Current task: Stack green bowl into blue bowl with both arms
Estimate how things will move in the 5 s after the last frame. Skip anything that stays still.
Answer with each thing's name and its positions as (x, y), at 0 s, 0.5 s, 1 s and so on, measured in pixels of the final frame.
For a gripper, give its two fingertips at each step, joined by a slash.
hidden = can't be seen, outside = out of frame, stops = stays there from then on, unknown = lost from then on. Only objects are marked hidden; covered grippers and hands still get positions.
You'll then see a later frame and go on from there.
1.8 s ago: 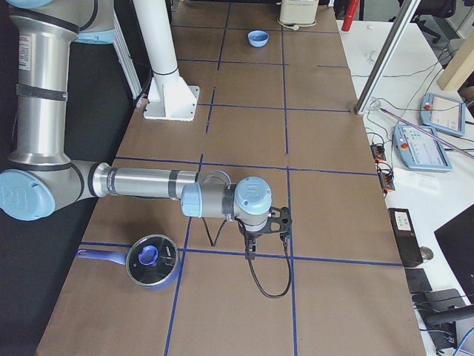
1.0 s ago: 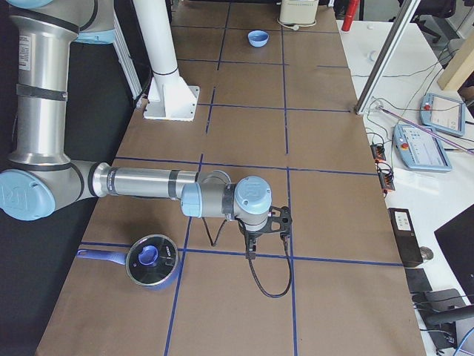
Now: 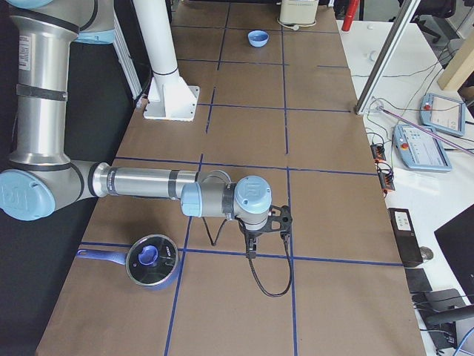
blue bowl: (258, 39) (258, 39) (258, 39) (258, 39) (258, 39) (258, 39) (259, 39) (261, 39) (264, 40) (270, 53) (274, 71)
robot's left gripper: outside/(266, 4) outside/(266, 3) outside/(270, 4) (269, 11)/(268, 15) (263, 24)/(262, 29) (259, 33)/(259, 39) (258, 38)/(258, 41) (258, 40)/(258, 41) (259, 41)/(259, 41) (271, 48)/(271, 48) (269, 72)/(269, 72)
robot's right gripper: (253, 224)/(251, 251) (254, 223)/(252, 250) (257, 218)/(257, 244) (260, 215)/(261, 242) (260, 216)/(261, 242) (260, 217)/(260, 243) (260, 217)/(260, 244) (260, 217)/(260, 244) stops

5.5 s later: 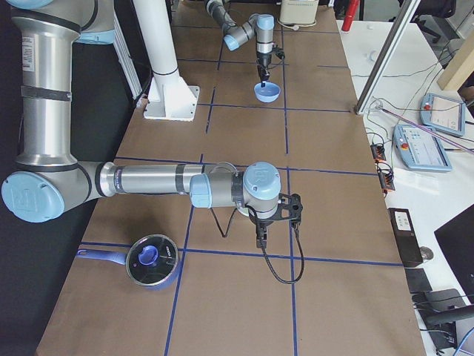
blue bowl: (267, 92) (263, 97) (261, 100) (261, 100) (261, 100) (261, 100) (261, 100) (261, 100) (261, 100) (261, 100) hidden
green bowl: (251, 204) (251, 204) (251, 204) (251, 204) (251, 204) (251, 204) (251, 203) (255, 196) (259, 189) (271, 170) (281, 134)
robot's left gripper: (262, 90)/(262, 90) (257, 94)/(258, 95) (257, 88)/(261, 94) (260, 70)/(265, 76) (256, 47)/(259, 54) (255, 34)/(255, 43) (255, 34)/(255, 42) (255, 34)/(255, 43) (253, 34)/(254, 43) (252, 31)/(254, 41) (258, 22)/(258, 32)
robot's right gripper: (263, 215)/(262, 241) (263, 215)/(262, 241) (264, 214)/(262, 241) (263, 211)/(261, 237) (261, 201)/(258, 225) (257, 197)/(254, 218) (253, 206)/(250, 227) (253, 210)/(251, 225) (252, 212)/(252, 213) (264, 189)/(264, 190) (286, 144)/(286, 145)

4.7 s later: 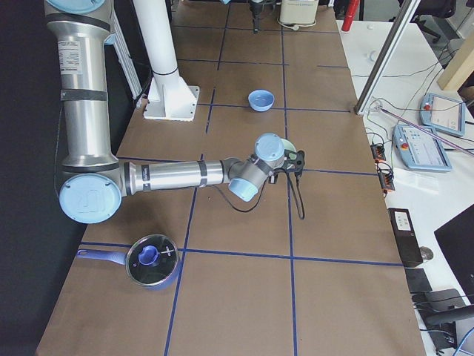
green bowl: (282, 152) (279, 118) (276, 83) (270, 82) (264, 84) (262, 91) (261, 97) stops
robot's left gripper: (254, 29)/(255, 38) (263, 16)/(261, 25) (269, 10)/(266, 18) (271, 8)/(268, 16) (271, 8)/(268, 16) (271, 8)/(268, 15) (271, 7)/(268, 15) (270, 6)/(267, 12) (269, 1)/(267, 7) stops
robot's right gripper: (276, 170)/(276, 171) (286, 122)/(286, 123) (274, 99)/(274, 100) (263, 97)/(263, 98) (261, 99)/(261, 100) (263, 94)/(262, 102) (268, 92)/(265, 108) (276, 111)/(275, 129) (277, 151)/(280, 170) (269, 197)/(275, 218) (264, 237)/(269, 263)

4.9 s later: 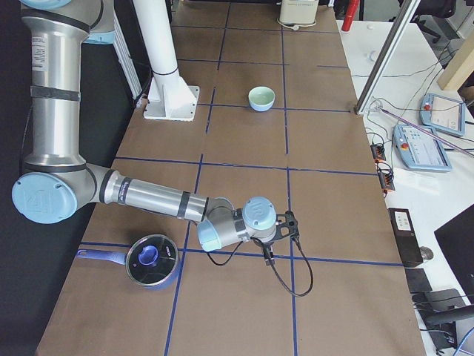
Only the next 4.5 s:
robot's right gripper: (264, 232)/(269, 257) (271, 235)/(274, 262) (268, 221)/(270, 248) (262, 227)/(263, 254) (258, 230)/(259, 257) stops

